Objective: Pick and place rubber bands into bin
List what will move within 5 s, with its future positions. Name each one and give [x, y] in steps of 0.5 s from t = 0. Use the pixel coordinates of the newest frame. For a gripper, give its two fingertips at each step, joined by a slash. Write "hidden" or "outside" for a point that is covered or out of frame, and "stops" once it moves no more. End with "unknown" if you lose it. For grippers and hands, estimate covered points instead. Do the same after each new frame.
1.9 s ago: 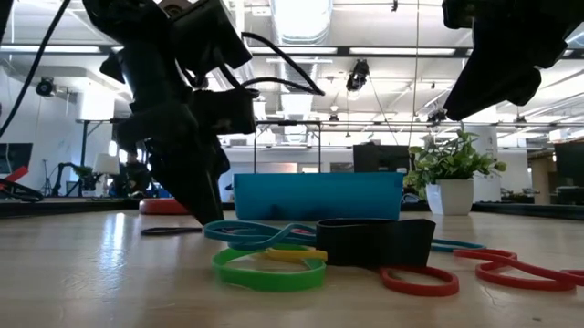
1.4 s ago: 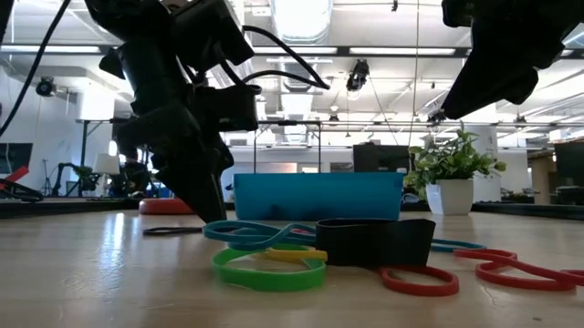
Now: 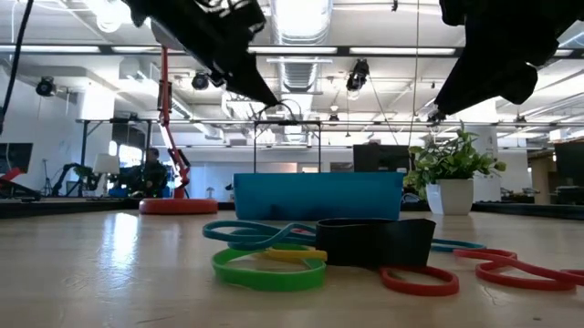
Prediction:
wide black rubber band: [374, 242] [374, 242] [374, 242] [374, 242] [374, 242] [374, 242] [374, 242] [374, 242] [384, 239] [382, 186] [358, 128]
robot's left gripper: [273, 103]/[273, 103] [276, 154]/[276, 154] [281, 160]/[282, 160] [276, 149]/[279, 146] [248, 91]/[247, 83] [225, 104]/[224, 96] [223, 105]/[221, 97] [222, 106]/[220, 99] [220, 109]/[217, 102] [220, 108]/[217, 101] [223, 105]/[220, 98]
robot's right gripper: [437, 109]/[439, 114] [424, 101]/[427, 106] [422, 99]/[425, 104] [422, 90]/[422, 96] [454, 111]/[441, 127] [394, 173]/[381, 189] [354, 173]/[348, 188] [373, 190]/[361, 207] [378, 250]/[367, 256] [363, 201]/[362, 201] [340, 111]/[340, 111]

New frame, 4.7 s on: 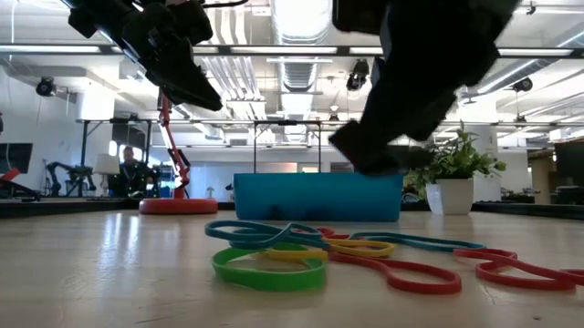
wide black rubber band: [378, 151] [345, 113] [345, 147] hidden hidden hidden hidden hidden hidden hidden hidden
robot's left gripper: [220, 108]/[218, 101] [230, 95]/[228, 87] [237, 83]/[235, 72] [236, 84]/[235, 72] [241, 125]/[233, 115] [274, 168]/[263, 160] [303, 176]/[297, 173] [304, 207]/[300, 206] [298, 221]/[294, 221] [299, 237]/[295, 240] [290, 255]/[290, 255]
robot's right gripper: [360, 151]/[360, 151] [340, 114]/[340, 114] [341, 147]/[341, 147] [339, 155]/[346, 156] [366, 150]/[364, 156] [456, 167]/[448, 171] [572, 204]/[565, 205] outside [580, 187]/[578, 191] [577, 185]/[575, 189] [566, 182]/[564, 186]

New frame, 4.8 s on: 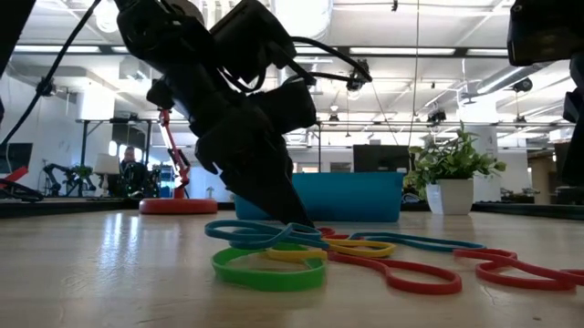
thin red rubber band: [318, 234] [320, 234] [324, 140] [325, 132] [326, 124] [327, 119] hidden hidden hidden hidden hidden
robot's left gripper: [292, 252]/[291, 254] [296, 234]/[296, 234] [328, 112]/[328, 112] [326, 47]/[326, 47] [326, 44]/[326, 44] [307, 114]/[307, 114] [302, 119]/[302, 119] [302, 119]/[307, 116] [294, 123]/[289, 110] [238, 151]/[228, 133] [207, 150]/[197, 134]
robot's right gripper: [571, 183]/[569, 187] [565, 182]/[564, 186] [565, 184]/[564, 187] [558, 182]/[557, 186] [544, 179]/[544, 183] [534, 176]/[535, 179] [533, 175]/[534, 179] [533, 174]/[534, 178] [494, 143]/[492, 149] [396, 132]/[394, 141] [410, 219]/[398, 219]

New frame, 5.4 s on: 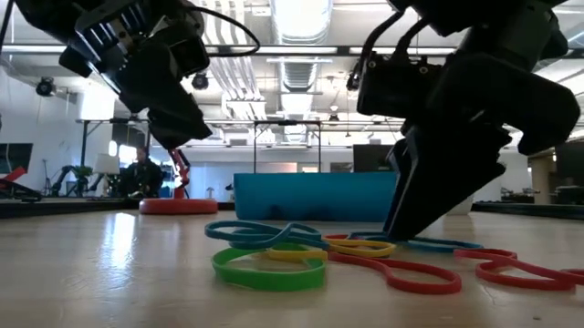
teal rubber band: [417, 242] [401, 224] [386, 205] [355, 168] [322, 135] hidden hidden hidden hidden hidden hidden
robot's left gripper: [208, 135]/[200, 119] [201, 144]/[194, 129] [201, 144]/[195, 129] [207, 136]/[201, 121] [218, 122]/[212, 106] [219, 120]/[214, 103] [220, 120]/[214, 103] [220, 118]/[215, 101] [254, 121]/[241, 96] [301, 198]/[302, 186] [289, 219]/[291, 209]
robot's right gripper: [395, 241]/[388, 240] [370, 275]/[368, 273] [376, 215]/[376, 215] [346, 117]/[346, 117] [327, 122]/[327, 122] [328, 144]/[329, 145] [323, 140]/[329, 147] [351, 118]/[349, 128] [458, 116]/[445, 127] outside/[580, 163] outside

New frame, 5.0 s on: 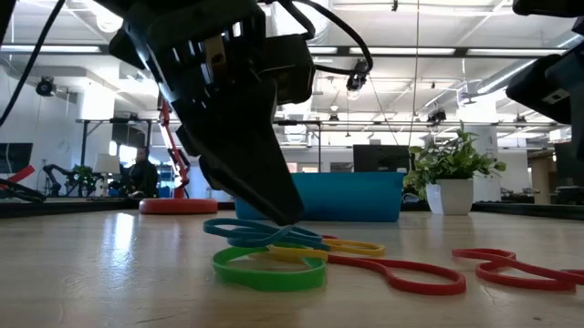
long teal rubber band: [264, 234] [264, 236] [281, 217] [306, 190] [345, 142] [349, 138] [320, 161] [301, 172] hidden hidden hidden
robot's left gripper: [289, 219]/[291, 209] [299, 227]/[303, 218] [305, 229]/[306, 225] [329, 192]/[329, 192] [370, 58]/[370, 58] [343, 98]/[343, 98] [306, 143]/[306, 143] [298, 151]/[299, 150] [288, 154]/[294, 151] [296, 66]/[300, 50] [290, 33]/[295, 6]
robot's right gripper: outside outside outside outside outside outside/[576, 182] [514, 154]/[512, 159] [458, 120]/[458, 130] [460, 118]/[460, 135] [537, 163]/[525, 172] outside

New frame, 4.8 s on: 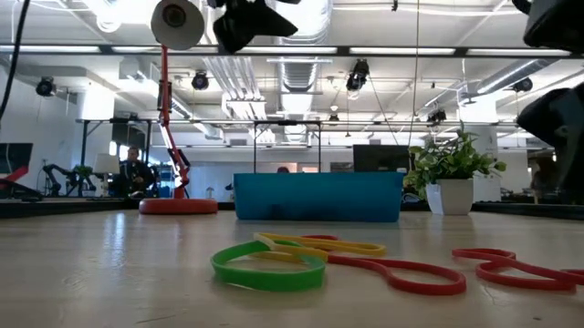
long red rubber band: [524, 270] [524, 270] [516, 271] [504, 273] [479, 275] [466, 269] [451, 252] [422, 188] [341, 107] [325, 144] [318, 167]
red rubber band: [394, 269] [394, 269] [394, 269] [394, 269] [385, 271] [380, 272] [379, 272] [383, 270] stops
robot's left gripper: [294, 35]/[298, 9] [278, 47]/[283, 21] [263, 76]/[266, 55] [260, 77]/[263, 55] [251, 77]/[251, 53] [247, 73]/[247, 48] [249, 72]/[250, 48] [259, 64]/[263, 40] [262, 64]/[263, 45] [268, 74]/[272, 67] [260, 89]/[263, 86]
robot's right gripper: outside/[571, 196] outside outside/[542, 278] [519, 288]/[464, 277] outside/[423, 316] [450, 319]/[448, 318] [475, 221]/[475, 221] [410, 84]/[410, 84] [349, 59]/[349, 59] [332, 109]/[332, 109] [325, 150]/[325, 150]

